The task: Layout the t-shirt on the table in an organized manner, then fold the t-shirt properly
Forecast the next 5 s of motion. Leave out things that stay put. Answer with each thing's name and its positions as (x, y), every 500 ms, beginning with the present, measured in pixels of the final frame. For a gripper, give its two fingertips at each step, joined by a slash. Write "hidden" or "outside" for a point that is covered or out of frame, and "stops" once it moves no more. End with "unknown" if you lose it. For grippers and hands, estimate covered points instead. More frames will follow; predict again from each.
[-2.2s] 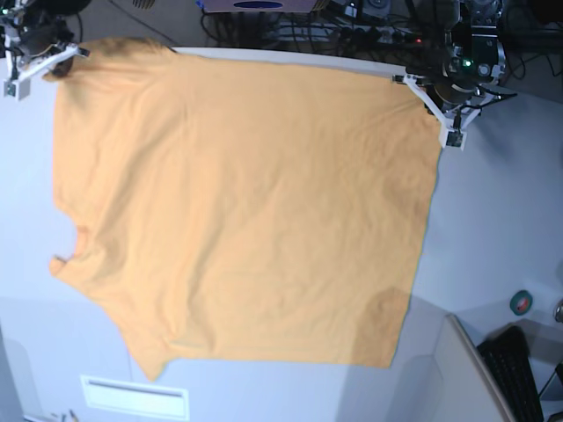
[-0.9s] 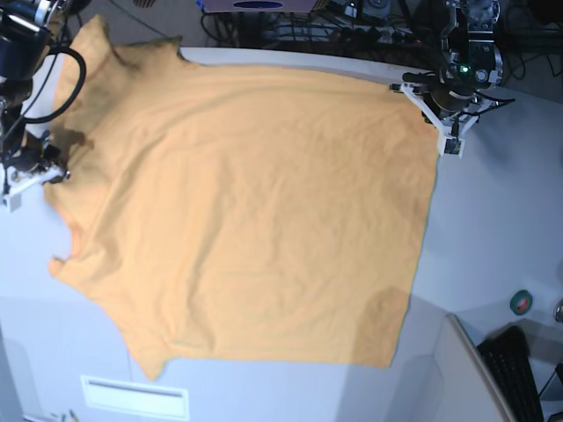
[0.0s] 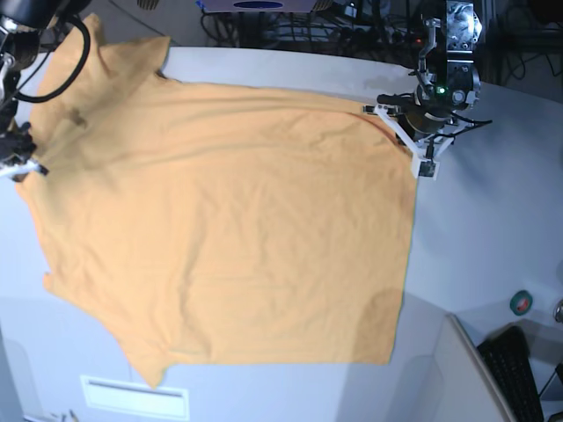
orange t-shirt: (219, 212) (217, 210) (217, 210) (219, 204) (218, 225) (218, 237) (218, 243) (218, 250) stops
robot's left gripper: (402, 140)/(400, 140) (400, 136)/(398, 136) (400, 136)/(399, 136) (411, 128)/(409, 128) (431, 156)/(429, 156) (413, 205)/(412, 205) (415, 228)/(413, 228) (414, 228)/(413, 229) (436, 248)/(406, 253) (467, 187)/(440, 210) (439, 184)/(413, 203)
robot's right gripper: (18, 178)/(18, 178) (45, 107)/(19, 91) (59, 91)/(44, 82) (67, 70)/(67, 70) (46, 114)/(45, 114) (54, 194)/(53, 194) (55, 225)/(54, 225) (59, 232)/(58, 232) (60, 246)/(44, 234) (21, 176)/(6, 155) (31, 163)/(26, 140)

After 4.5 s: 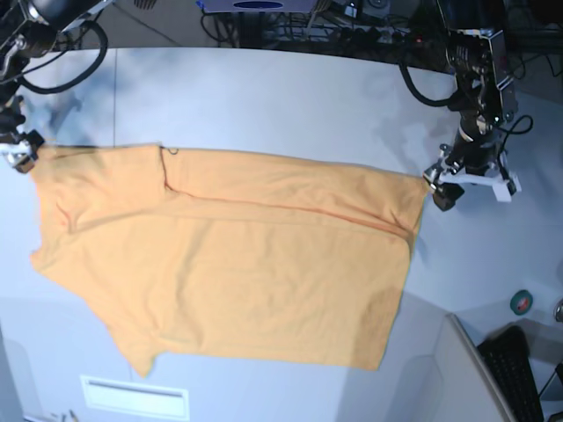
orange t-shirt: (222, 251) (222, 251) (211, 266) (197, 284) (183, 315) (168, 362) (136, 396) (79, 406) (179, 258) (203, 209) (213, 191)
robot's left gripper: (467, 187)/(440, 210) (439, 184)/(413, 203) (426, 189)/(419, 194) (424, 237)/(422, 237) (429, 371)/(428, 372) outside outside outside (398, 280)/(396, 280) (417, 177)/(415, 177) (432, 137)/(430, 137)
robot's right gripper: (21, 176)/(6, 155) (31, 163)/(26, 140) (31, 173)/(29, 161) (5, 189)/(5, 187) outside outside outside outside outside (21, 104)/(20, 103) (21, 93)/(20, 92)

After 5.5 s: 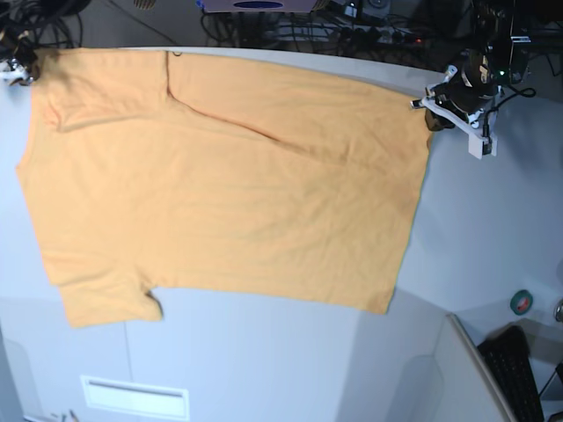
robot's left gripper: (439, 124)/(429, 126) (490, 155)/(474, 161) (480, 184)/(480, 184) (493, 175)/(475, 182) (492, 174)/(475, 181) (492, 186)/(475, 194) (494, 189)/(477, 197) (495, 188)/(477, 196) (498, 187)/(471, 201) (459, 255)/(429, 265) (420, 262)/(390, 270)
robot's right gripper: (27, 85)/(21, 75) outside (14, 260)/outside (38, 228)/(19, 213) (38, 214)/(37, 214) (43, 209)/(42, 208) (76, 191)/(57, 177) (46, 249)/(31, 231) (61, 240)/(46, 222) (54, 233)/(53, 232) (41, 243)/(41, 243)

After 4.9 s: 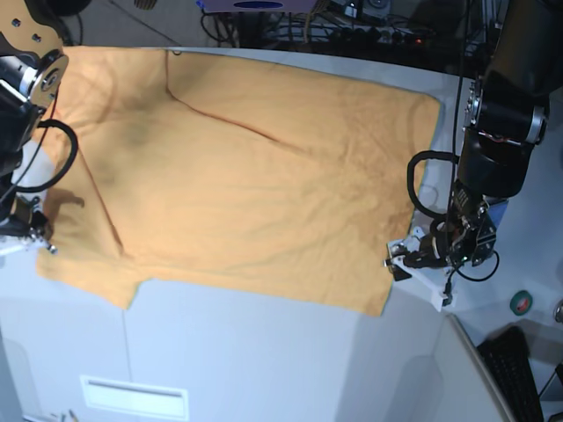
orange t-shirt: (223, 174) (223, 174) (223, 173) (223, 173) (223, 173) (225, 168) (225, 156) (225, 151) stops
robot's left gripper: (421, 262)/(390, 269) (405, 251)/(404, 251) (412, 245)/(412, 245) (434, 246)/(407, 256) (398, 255)/(364, 263) (395, 250)/(394, 250) (414, 225)/(413, 225) (429, 184)/(406, 190) (440, 241)/(415, 250) (423, 244)/(398, 251) (416, 244)/(390, 252)

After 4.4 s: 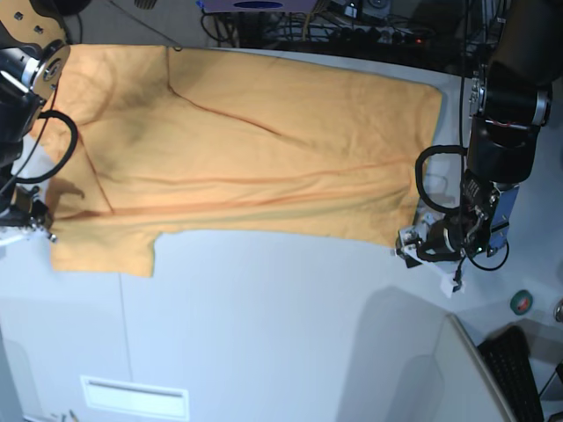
orange t-shirt: (224, 149) (224, 149) (224, 149) (225, 149) (224, 162) (222, 177) (222, 174) (222, 163) (224, 144) (225, 136) (225, 132)
robot's left gripper: (424, 244)/(399, 251) (416, 245)/(391, 252) (407, 241)/(398, 244) (401, 240)/(400, 240) (398, 281)/(397, 281) (401, 312)/(400, 312) (406, 277)/(405, 277) (414, 252)/(413, 252) (421, 209)/(419, 209) (432, 211)/(431, 211) (429, 204)/(428, 204)
robot's right gripper: (42, 233)/(42, 232) (42, 233)/(42, 232) (42, 233)/(42, 232) (52, 233)/(51, 232) (56, 261)/(55, 261) (44, 297)/(43, 297) (47, 254)/(47, 254) (45, 249)/(44, 249) (29, 215)/(28, 215) (28, 178)/(27, 178) (36, 158)/(35, 157)

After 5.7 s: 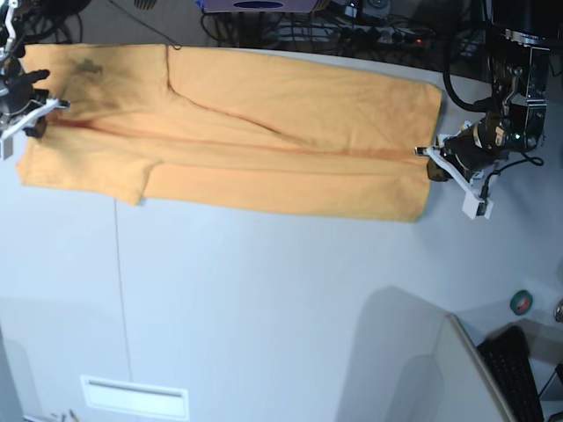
orange t-shirt: (225, 128) (227, 124) (227, 121) (227, 120) (227, 120) (227, 120) (227, 120) (225, 120) (225, 120) (219, 174) (219, 190)
robot's left gripper: (431, 175)/(430, 175) (447, 180)/(446, 180) (435, 163)/(434, 163) (432, 144)/(431, 144) (478, 174)/(446, 175) (407, 164)/(406, 164) (406, 173)/(406, 173) (405, 160)/(405, 160) (390, 158)/(389, 158) (386, 208)/(386, 208) (408, 251)/(407, 251)
robot's right gripper: (36, 139)/(35, 139) (28, 130)/(27, 130) (36, 118)/(35, 118) (42, 105)/(41, 104) (18, 130)/outside (23, 172)/(23, 172) (5, 177)/(5, 177) (57, 105)/(57, 105) (51, 120)/(51, 120) (46, 178)/(46, 178) (22, 211)/(22, 211)

